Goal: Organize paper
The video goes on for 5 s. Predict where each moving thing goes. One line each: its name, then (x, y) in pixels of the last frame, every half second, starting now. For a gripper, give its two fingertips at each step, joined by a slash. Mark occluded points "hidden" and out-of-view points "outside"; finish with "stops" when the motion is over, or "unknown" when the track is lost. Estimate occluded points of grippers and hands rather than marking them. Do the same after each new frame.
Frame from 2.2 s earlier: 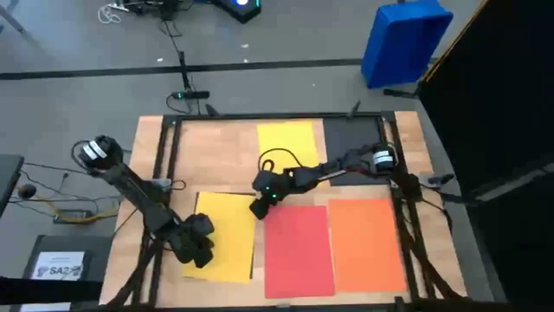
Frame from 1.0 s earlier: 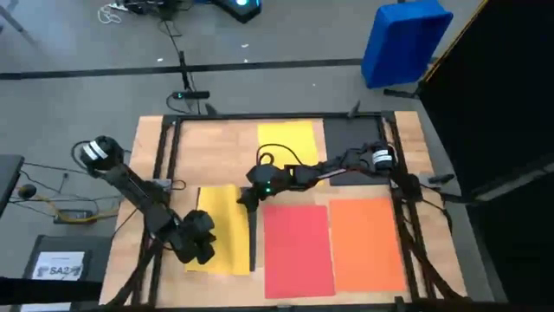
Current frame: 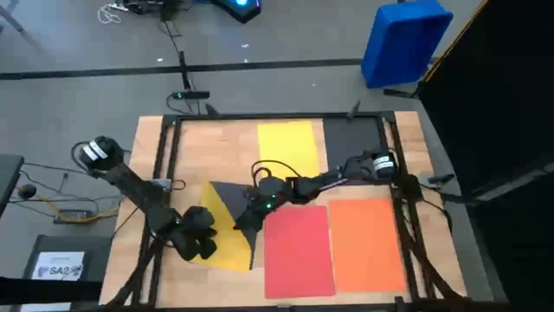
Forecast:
yellow paper sheet: (218, 227) (219, 224) (222, 224) (224, 225) (224, 227) (222, 233) (220, 238) (220, 238) (221, 228) (224, 214) (226, 210)
robot's left gripper: (216, 233)/(216, 234) (216, 234)/(216, 234) (216, 234)/(216, 234) (217, 236)/(217, 236) (215, 240)/(215, 241) (209, 217)/(209, 220) (202, 200)/(203, 208) (198, 190)/(197, 198) (195, 186)/(193, 196) (193, 183)/(191, 194) (205, 201)/(202, 208)
robot's right gripper: (234, 227)/(235, 222) (239, 212)/(244, 208) (240, 213)/(245, 209) (243, 213)/(245, 211) (239, 214)/(239, 214) (233, 218)/(233, 218) (232, 223)/(232, 223) (226, 227)/(226, 227) (223, 219)/(223, 219) (228, 200)/(228, 200) (233, 199)/(233, 199)

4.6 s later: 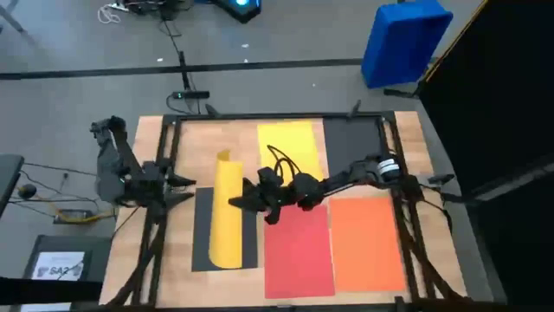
yellow paper sheet: (224, 211) (227, 210) (229, 214) (221, 226) (213, 236) (212, 238) (217, 242) (225, 250) (231, 263) (234, 277) (233, 274)
robot's left gripper: (196, 184)/(195, 194) (204, 203)/(201, 211) (199, 196)/(194, 202) (181, 198)/(171, 205) (193, 182)/(187, 189) (186, 213)/(176, 222) (192, 222)/(182, 232) (201, 228)/(195, 236) (205, 226)/(205, 226) (213, 224)/(213, 224) (220, 237)/(220, 237)
robot's right gripper: (229, 199)/(229, 199) (233, 200)/(233, 200) (235, 206)/(235, 206) (226, 209)/(226, 209) (218, 230)/(218, 230) (216, 233)/(216, 233) (213, 230)/(213, 230) (206, 224)/(206, 224) (240, 196)/(240, 196) (278, 221)/(279, 211) (282, 262)/(278, 250)

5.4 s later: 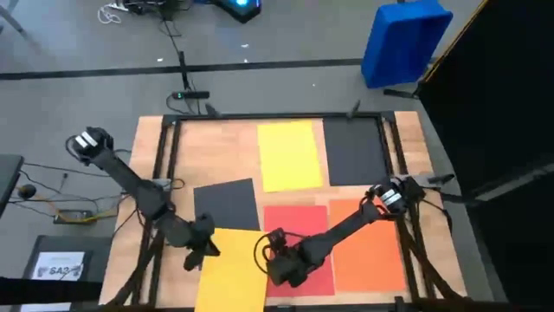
yellow paper sheet: (232, 274) (232, 274) (233, 274) (232, 274) (230, 273) (228, 272) (226, 272) (224, 272) (220, 268) (224, 255) (233, 238)
robot's left gripper: (219, 255)/(219, 255) (218, 267)/(218, 267) (219, 270)/(219, 270) (219, 271)/(219, 271) (219, 271)/(219, 271) (219, 271)/(219, 271) (219, 271)/(219, 271) (220, 269)/(220, 269) (222, 271)/(222, 271) (222, 249)/(222, 250) (222, 242)/(220, 251)
robot's right gripper: (279, 262)/(273, 250) (273, 263)/(266, 251) (270, 265)/(262, 253) (270, 267)/(261, 256) (267, 266)/(259, 256) (260, 262)/(253, 252) (256, 262)/(250, 254) (251, 254)/(251, 254) (246, 254)/(246, 254) (246, 245)/(246, 245) (249, 231)/(249, 231)

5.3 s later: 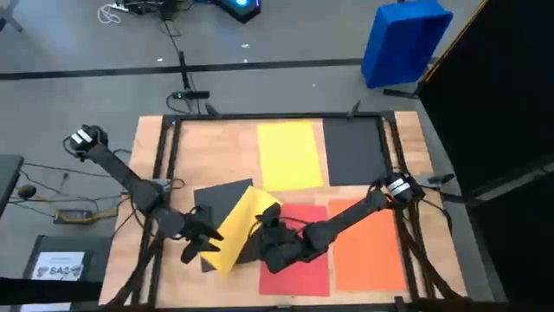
yellow paper sheet: (238, 227) (251, 211) (257, 195) (257, 195) (257, 195) (256, 196) (255, 197) (258, 194) (259, 192) stops
robot's left gripper: (223, 241)/(220, 250) (224, 223)/(222, 234) (216, 225)/(215, 237) (218, 235)/(220, 247) (228, 234)/(231, 245) (235, 225)/(238, 231) (232, 218)/(232, 218) (234, 212)/(234, 212) (233, 209)/(233, 209) (234, 212)/(234, 212) (237, 211)/(237, 211)
robot's right gripper: (257, 217)/(257, 217) (267, 197)/(267, 197) (268, 184)/(268, 184) (267, 182)/(267, 182) (265, 182)/(265, 182) (265, 184)/(265, 184) (266, 186)/(266, 186) (288, 184)/(290, 175) (297, 203)/(300, 191) (289, 226)/(292, 217) (276, 210)/(278, 196)

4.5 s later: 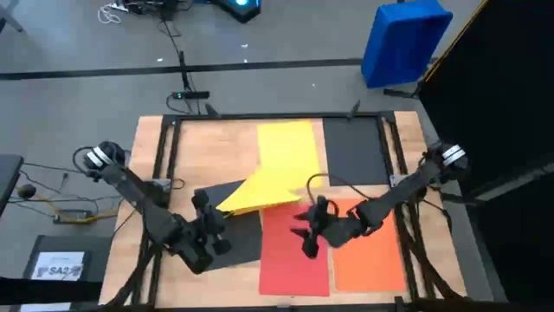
yellow paper sheet: (260, 192) (263, 191) (269, 187) (281, 172) (285, 165) (289, 157) (288, 156) (284, 158) (280, 163) (281, 164) (285, 162)
robot's left gripper: (234, 212)/(234, 212) (237, 211)/(237, 211) (248, 205)/(248, 205) (273, 191)/(273, 191) (291, 188)/(291, 188) (304, 175)/(304, 175) (299, 178)/(299, 178) (281, 184)/(281, 184) (276, 190)/(276, 190) (284, 191)/(284, 191) (291, 191)/(291, 191)
robot's right gripper: (289, 226)/(292, 217) (276, 210)/(278, 196) (290, 205)/(293, 191) (316, 207)/(319, 194) (316, 206)/(320, 194) (316, 205)/(320, 193) (317, 207)/(320, 194) (322, 213)/(325, 201) (333, 215)/(339, 206) (316, 200)/(321, 195) (318, 172)/(323, 169)

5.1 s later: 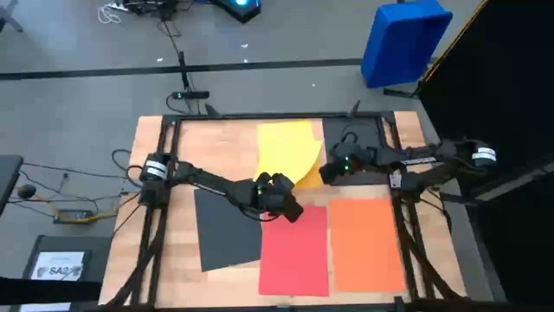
robot's left gripper: (291, 191)/(291, 191) (288, 188)/(288, 188) (289, 190)/(289, 190) (292, 189)/(292, 189) (292, 186)/(292, 186) (289, 184)/(289, 184) (292, 183)/(292, 183) (295, 183)/(295, 183) (285, 178)/(285, 178) (270, 159)/(270, 159) (254, 144)/(254, 144)
robot's right gripper: (319, 170)/(324, 168) (313, 173)/(314, 172) (313, 171)/(313, 171) (315, 178)/(315, 178) (316, 167)/(316, 167) (317, 163)/(317, 163) (314, 177)/(315, 176) (310, 179)/(315, 180) (298, 180)/(301, 180) (317, 165)/(322, 161) (325, 153)/(326, 153)

